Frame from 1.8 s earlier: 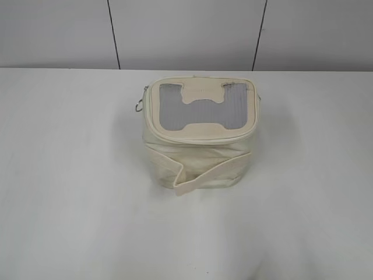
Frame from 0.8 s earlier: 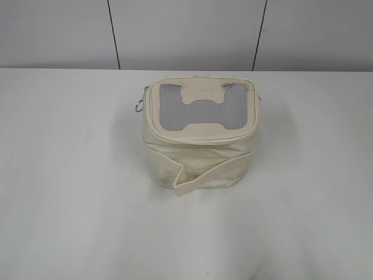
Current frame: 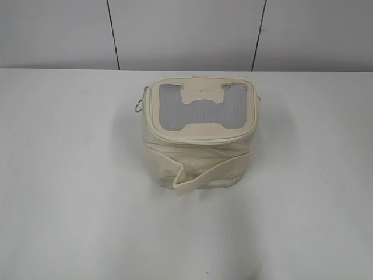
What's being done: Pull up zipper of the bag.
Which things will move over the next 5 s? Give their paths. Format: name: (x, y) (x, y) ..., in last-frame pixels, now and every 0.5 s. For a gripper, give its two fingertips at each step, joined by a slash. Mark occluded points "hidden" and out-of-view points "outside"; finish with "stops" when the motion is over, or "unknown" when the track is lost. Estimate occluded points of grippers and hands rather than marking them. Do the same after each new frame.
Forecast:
metal ring zipper pull: (140, 103) (140, 103) (140, 103) (136, 99) (134, 98) (135, 99) (136, 98) (134, 98) (132, 111) (157, 150) (207, 161)
metal ring zipper pull: (259, 100) (259, 100) (259, 100) (259, 109) (258, 107) (258, 104) stops
robot's left gripper: outside outside outside outside (71, 42)/(81, 44) (118, 90)/(126, 107) (130, 99)/(138, 117) (142, 109)/(144, 112) (128, 116)/(128, 116) (154, 191)/(154, 192) (221, 186)/(226, 193)
robot's right gripper: outside (205, 22)/(218, 20) (156, 54)/(167, 51) (151, 81)/(152, 80) (150, 80)/(152, 80) (150, 80)/(151, 79) (150, 80)/(151, 79) (150, 80)/(151, 79) (150, 80)/(151, 80) (148, 80)/(150, 80) (151, 76)/(154, 76)

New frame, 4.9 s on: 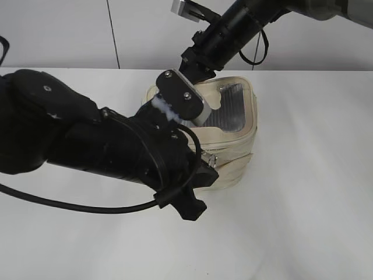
metal ring zipper pull: (209, 160) (200, 162) (195, 163) (197, 161) (200, 159) (200, 158) (200, 159) (201, 158) (201, 158) (203, 157) (212, 153)
metal ring zipper pull: (256, 104) (257, 104) (258, 104) (258, 104) hidden hidden (256, 113) (255, 112) (255, 113) (256, 121) (252, 141)
robot's left gripper: (225, 186)/(226, 188) (143, 109)/(159, 124) (207, 52)/(215, 59) (217, 94)/(222, 99) (219, 96)/(220, 96) stops
robot's right gripper: (147, 80)/(149, 80) (231, 23)/(243, 29) (267, 100)/(286, 102) (263, 110)/(285, 111) (250, 127)/(267, 127) (234, 120)/(242, 119) (254, 131)/(254, 131) (242, 124)/(259, 121) (238, 122)/(248, 120) (250, 135)/(261, 135) (237, 175)/(245, 175)

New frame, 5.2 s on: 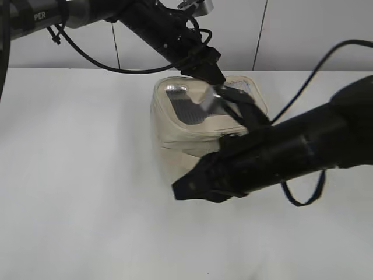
metal ring zipper pull: hidden (225, 149) (221, 151) (221, 151) (221, 149) (220, 152) (219, 153) (211, 155) stops
metal ring zipper pull: hidden (263, 140) (258, 143) (255, 145) (250, 142) (254, 150) (229, 159) (223, 160) (220, 161) stops
robot's left gripper: (224, 91)/(226, 91) (222, 89)/(223, 90) (221, 90)/(222, 90) (221, 90)/(222, 90) (220, 89)/(221, 90) (221, 89)/(222, 90) (222, 89)/(223, 90) (221, 78)/(231, 81) (188, 11)/(199, 11) outside outside
robot's right gripper: (168, 185)/(168, 185) (234, 171)/(243, 170) (262, 156)/(285, 152) (250, 137)/(272, 134) (251, 137)/(252, 136) (253, 147)/(253, 147) (226, 161)/(226, 161) (225, 186)/(247, 181) (333, 173)/(363, 168) outside outside

